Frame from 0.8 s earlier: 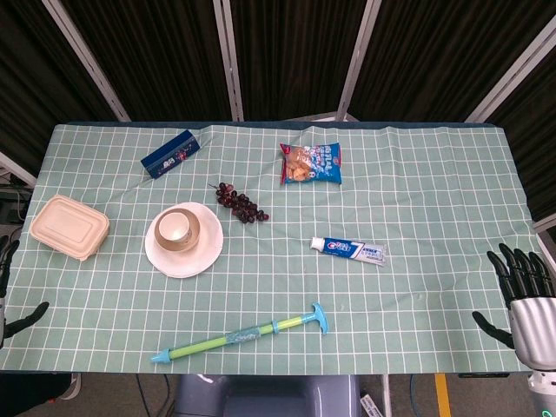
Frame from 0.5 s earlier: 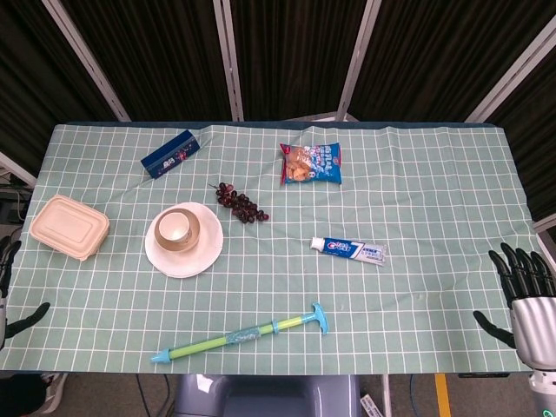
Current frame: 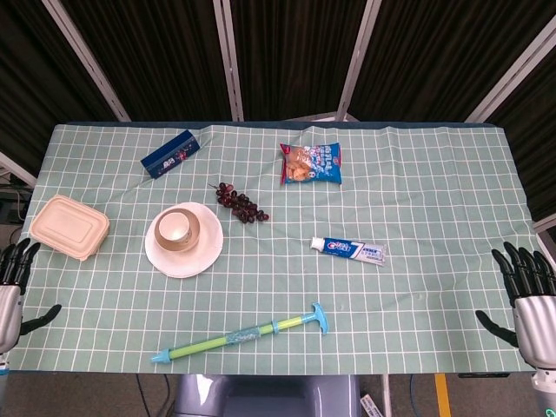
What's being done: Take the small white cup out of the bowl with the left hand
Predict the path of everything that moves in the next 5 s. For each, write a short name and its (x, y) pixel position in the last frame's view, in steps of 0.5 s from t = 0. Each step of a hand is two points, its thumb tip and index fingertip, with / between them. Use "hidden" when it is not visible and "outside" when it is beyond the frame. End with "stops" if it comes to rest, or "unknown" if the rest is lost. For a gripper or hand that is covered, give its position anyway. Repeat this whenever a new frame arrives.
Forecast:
small white cup: (175, 228) (175, 228) (175, 228) (176, 227) (177, 224) (184, 236) (188, 299) (187, 313) (187, 306) (188, 301) (189, 299)
left robot hand: (59, 307)/(38, 244) (109, 268)/(104, 230) (147, 248)/(148, 226) (166, 243)/(167, 231) (171, 243)/(172, 236) (175, 258)/(176, 251) (173, 316)/(176, 310) (172, 329)/(176, 324) (171, 322)/(175, 316) (171, 320)/(183, 301) (171, 320)/(192, 288)
right robot hand: (478, 313)/(493, 251) (481, 311)/(500, 249) (484, 310)/(505, 247) stops

